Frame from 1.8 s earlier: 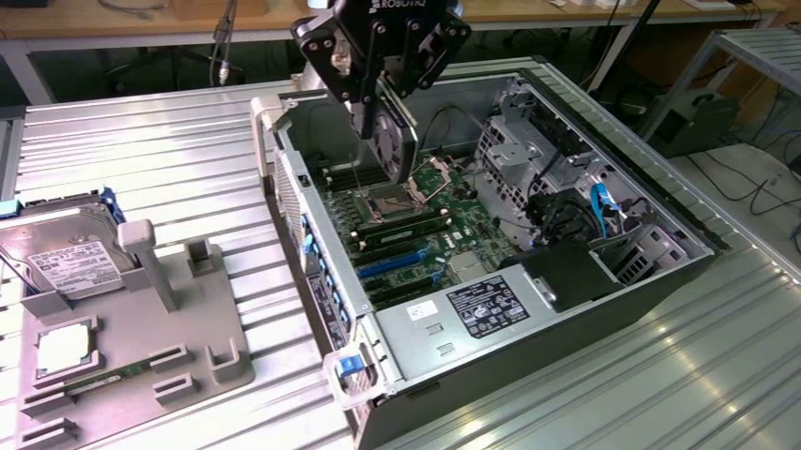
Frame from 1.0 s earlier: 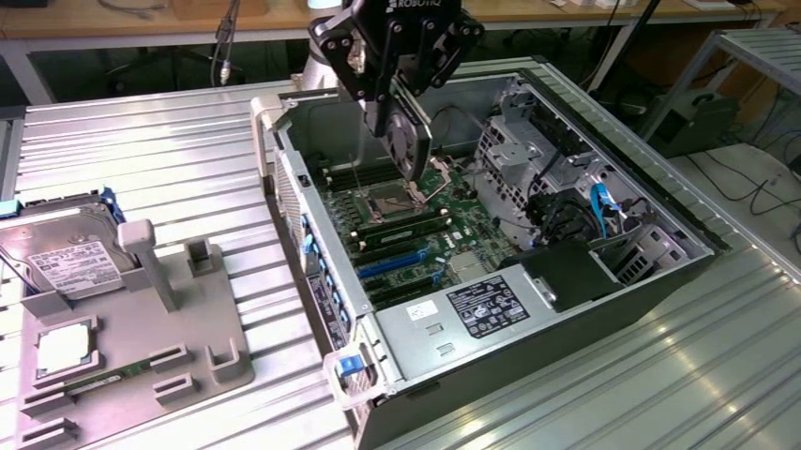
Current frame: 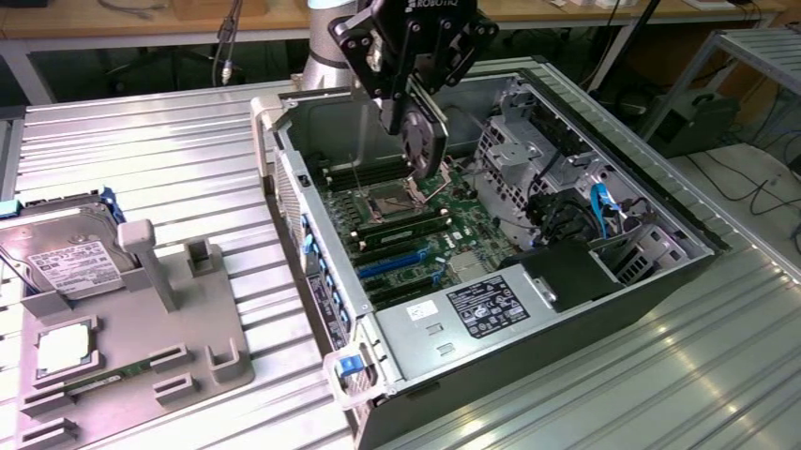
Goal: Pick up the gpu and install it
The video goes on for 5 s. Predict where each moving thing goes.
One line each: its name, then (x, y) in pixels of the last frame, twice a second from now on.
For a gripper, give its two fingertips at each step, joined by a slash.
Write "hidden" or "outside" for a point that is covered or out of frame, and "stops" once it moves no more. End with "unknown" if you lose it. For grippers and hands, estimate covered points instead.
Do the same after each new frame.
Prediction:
graphics card with black fan: (408, 109) (421, 105) (434, 102) (447, 99) (457, 97) stops
gripper: (411, 123)/(393, 127) (424, 122)/(406, 125) (435, 120)/(417, 123) (449, 118)/(432, 121) (461, 116)/(444, 119) stops

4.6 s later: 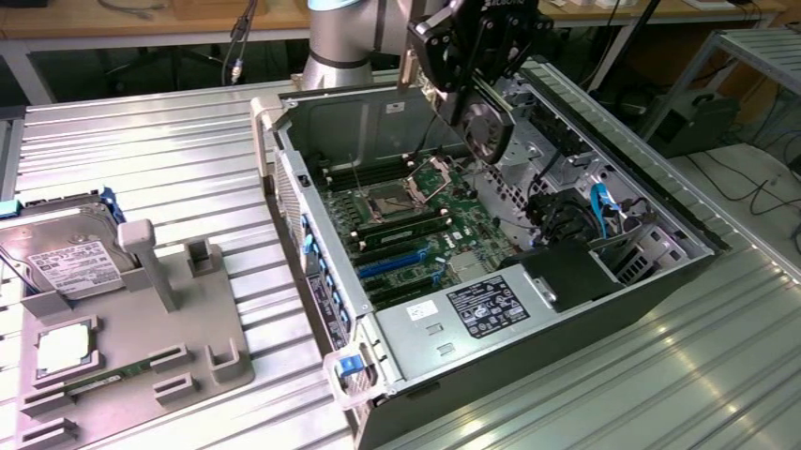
graphics card with black fan: (463, 95) (463, 95) (462, 95) (461, 95) (459, 95) (456, 95) (453, 94) (449, 94) (446, 94) stops

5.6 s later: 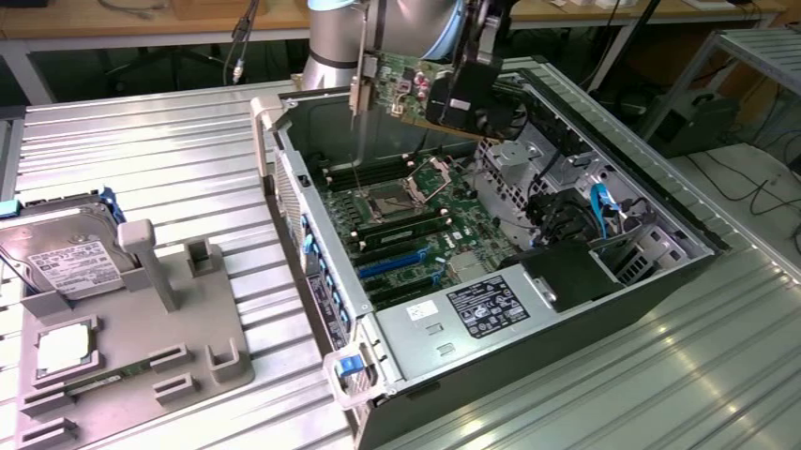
graphics card with black fan: (441, 95) (440, 95) (440, 96) (439, 96) (440, 97) (441, 98) (442, 99) (444, 102) (446, 105) (447, 110) (449, 114)

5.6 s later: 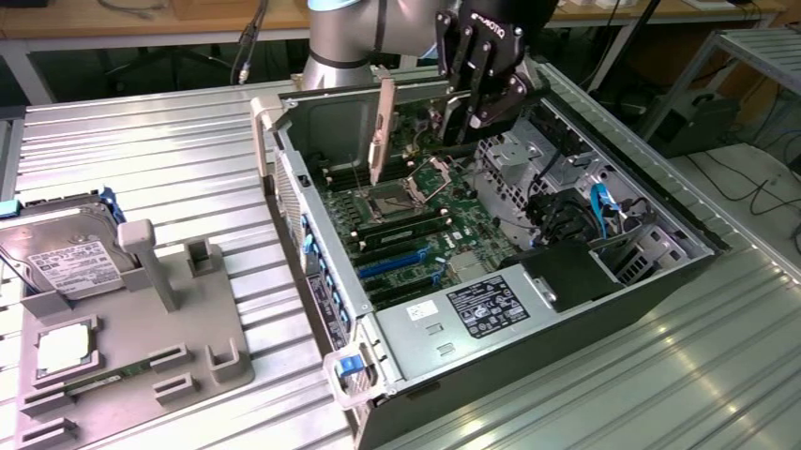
graphics card with black fan: (451, 120) (448, 129) (446, 138) (444, 147) (442, 156) (441, 162) (439, 166) (439, 169) (438, 173) (437, 176) (436, 180)
gripper: (455, 123)/(466, 135) (450, 146)/(460, 158) (449, 150)/(458, 162) (448, 153)/(457, 165) (446, 158)/(456, 170) (445, 163)/(454, 175) (444, 166)/(453, 178) (443, 168)/(452, 180) (442, 171)/(451, 182) (441, 174)/(450, 185) (440, 178)/(449, 189)

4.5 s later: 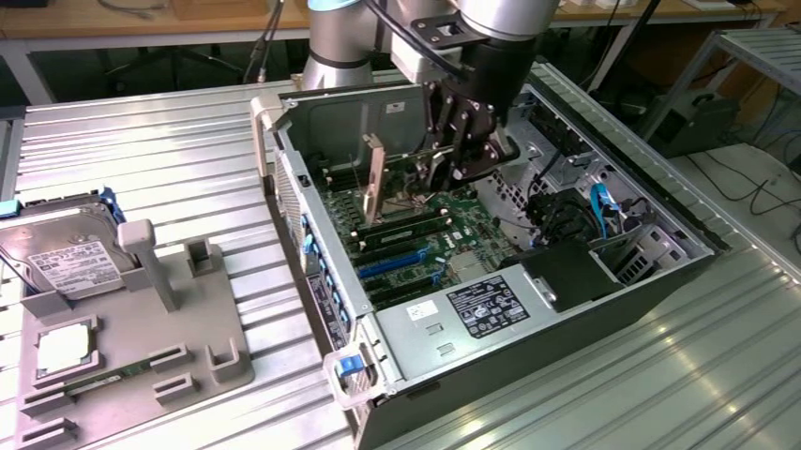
graphics card with black fan: (437, 176) (436, 180) (435, 183) (434, 186) (432, 189) (431, 192) (429, 195) (424, 199) (417, 203) (412, 207) (409, 211)
gripper: (441, 174)/(450, 185) (440, 178)/(449, 189) (439, 181)/(448, 192) (439, 184)/(448, 195) (439, 188)/(447, 199) (439, 190)/(447, 202) (438, 193)/(446, 205) (437, 196)/(444, 207) (428, 201)/(435, 213) (424, 205)/(431, 216) (419, 209)/(426, 221)

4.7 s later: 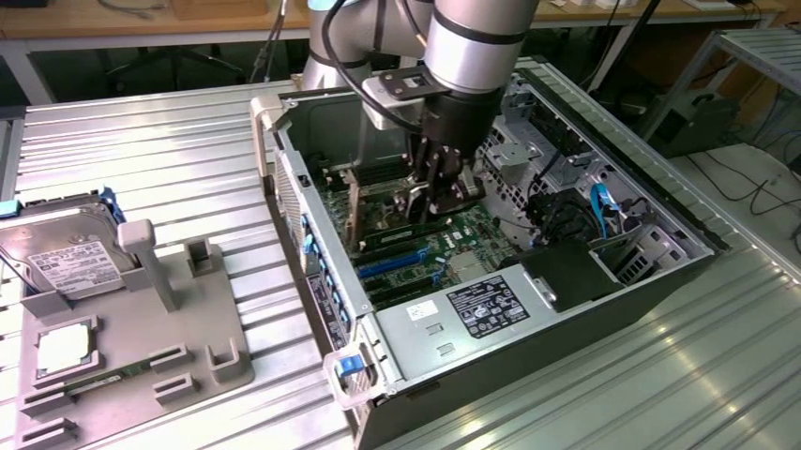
graphics card with black fan: (411, 209) (408, 213) (405, 217) (402, 222) (400, 227) (398, 231) (396, 235) (394, 239) (393, 241) stops
gripper: (422, 206)/(429, 218) (419, 211)/(426, 223) (417, 216)/(424, 228) (416, 221)/(422, 232) (414, 224)/(420, 236) (411, 228)/(417, 239) (408, 231)/(415, 243) (406, 235)/(412, 246) stops

